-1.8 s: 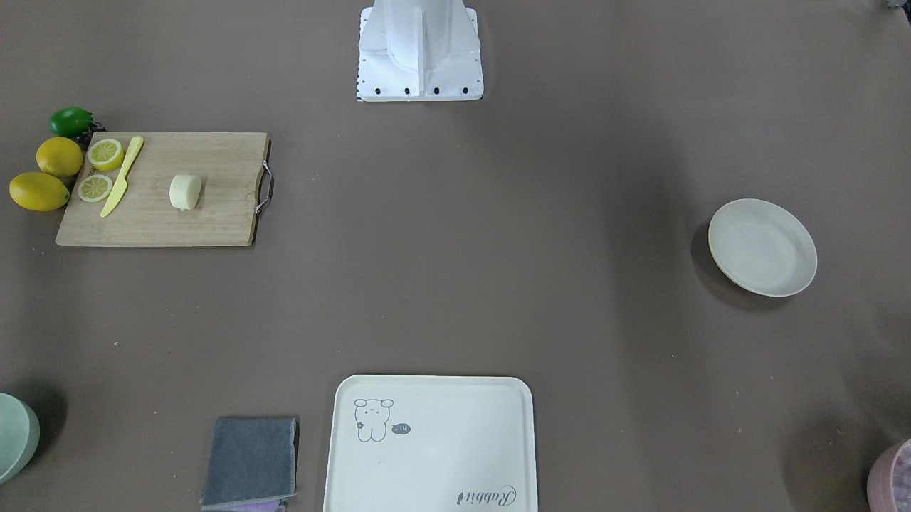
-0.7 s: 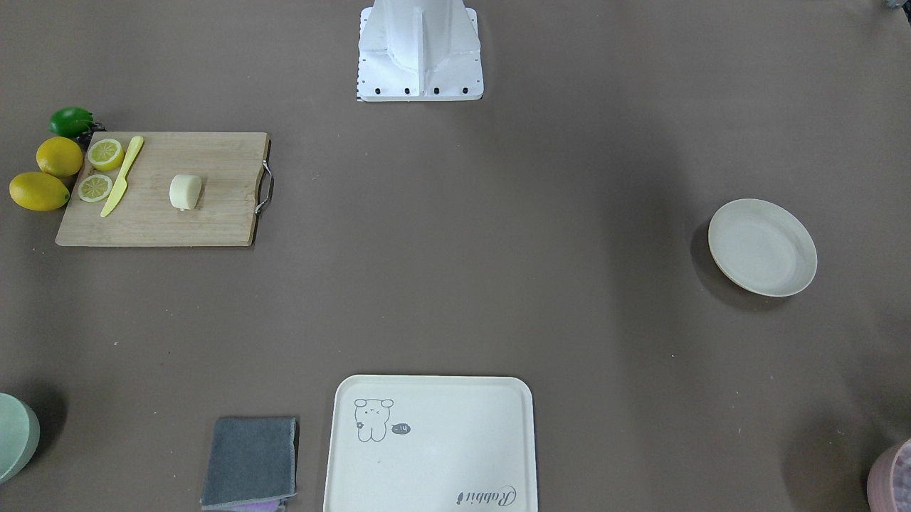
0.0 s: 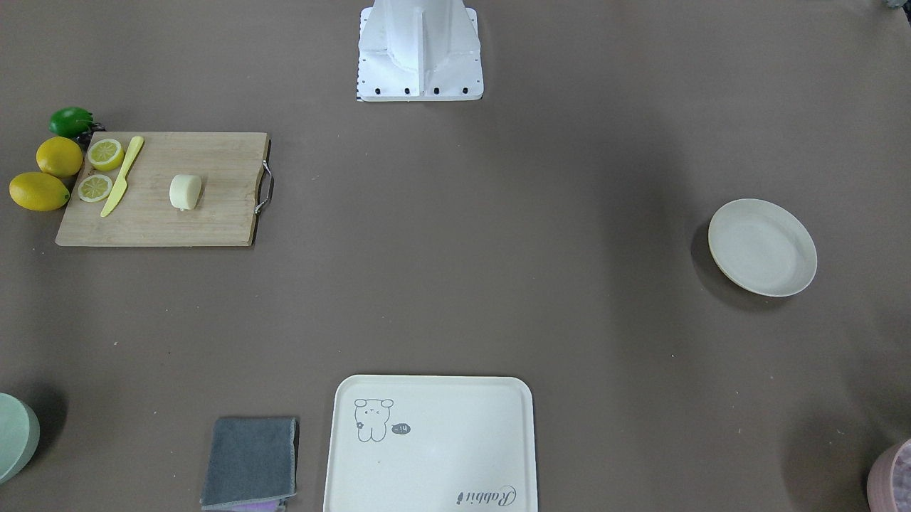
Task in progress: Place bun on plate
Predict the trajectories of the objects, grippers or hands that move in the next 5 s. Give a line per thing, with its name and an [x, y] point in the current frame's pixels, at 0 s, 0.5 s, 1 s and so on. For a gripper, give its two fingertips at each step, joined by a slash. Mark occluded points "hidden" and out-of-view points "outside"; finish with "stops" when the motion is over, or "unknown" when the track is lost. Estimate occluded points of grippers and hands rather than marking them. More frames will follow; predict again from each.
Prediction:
round white plate: [763, 247] [763, 247] [763, 247] [763, 247] [763, 247] [763, 247] [762, 249] [757, 257] [723, 261] [621, 260] [539, 255]
robot's left gripper: outside outside [905, 278]/[853, 268] [868, 282]/[820, 269] [842, 280]/[802, 268] [829, 278]/[795, 267] [813, 275]/[798, 270] [809, 275]/[804, 273] [803, 276]/[800, 275] [712, 273]/[710, 272] [569, 258]/[567, 258]

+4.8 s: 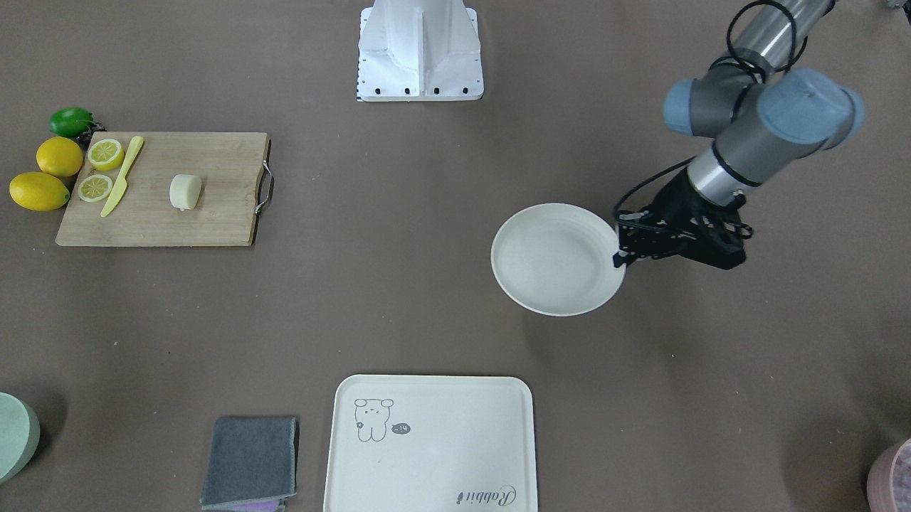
round white plate: [558, 259] [508, 248] [458, 237] [433, 233] stops
robot's left gripper: [621, 265]/[618, 264] [510, 240]/[508, 240] [489, 227]/[469, 220] [539, 249]/[491, 234] [656, 298]/[602, 283] [734, 334]/[676, 321] [807, 358]/[742, 341] [811, 355]/[746, 338] [812, 354]/[747, 337] [820, 326]/[755, 309] [831, 331]/[766, 315]
robot's right gripper: outside outside outside outside [48, 259]/outside [118, 238]/[57, 262] [145, 232]/[87, 248] [202, 213]/[148, 224] [196, 187]/[144, 194] [206, 190]/[153, 193] [207, 194]/[160, 196]

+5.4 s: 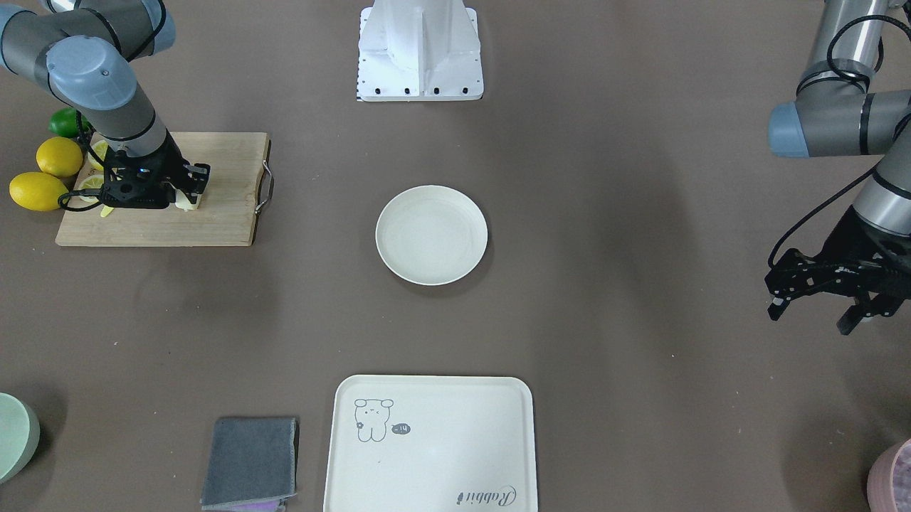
small pale bun: [185, 192] [186, 200] [231, 211] [293, 221] [359, 230] [389, 237] [413, 243] [414, 246] stops
robot's left gripper: [839, 330]/[774, 317] [843, 329]/[779, 318] [840, 329]/[776, 318] [805, 328]/[743, 314] [786, 326]/[725, 310] [801, 330]/[739, 315] [812, 335]/[749, 322] [829, 336]/[764, 324] [900, 329]/[834, 321] outside outside
robot's right gripper: [198, 200]/[175, 199] [191, 207]/[186, 207] [215, 219]/[210, 219] [289, 231]/[284, 231] [364, 234]/[360, 235] [407, 242]/[403, 243] [426, 240]/[409, 245] [443, 221]/[391, 232] [354, 255]/[296, 263] [207, 293]/[139, 305] [50, 289]/outside

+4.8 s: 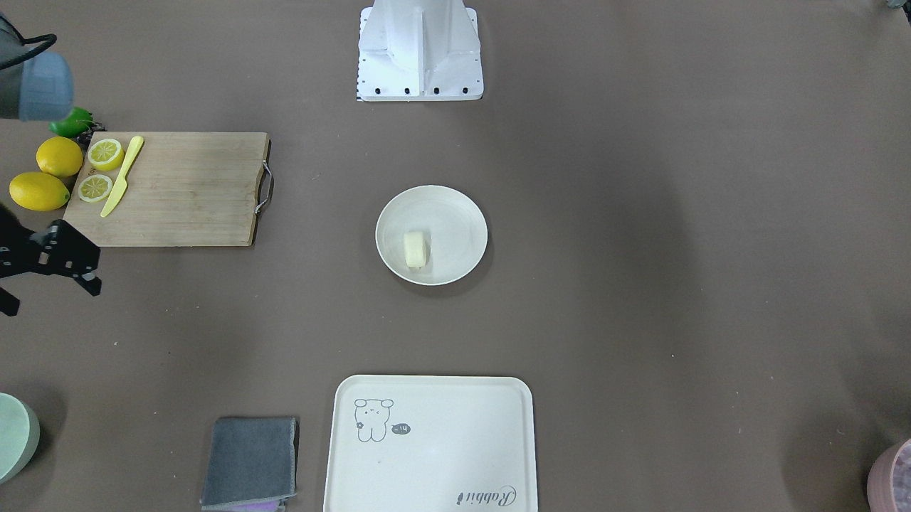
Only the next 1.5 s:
robot's right gripper: [98, 292]/[23, 310] outside outside outside

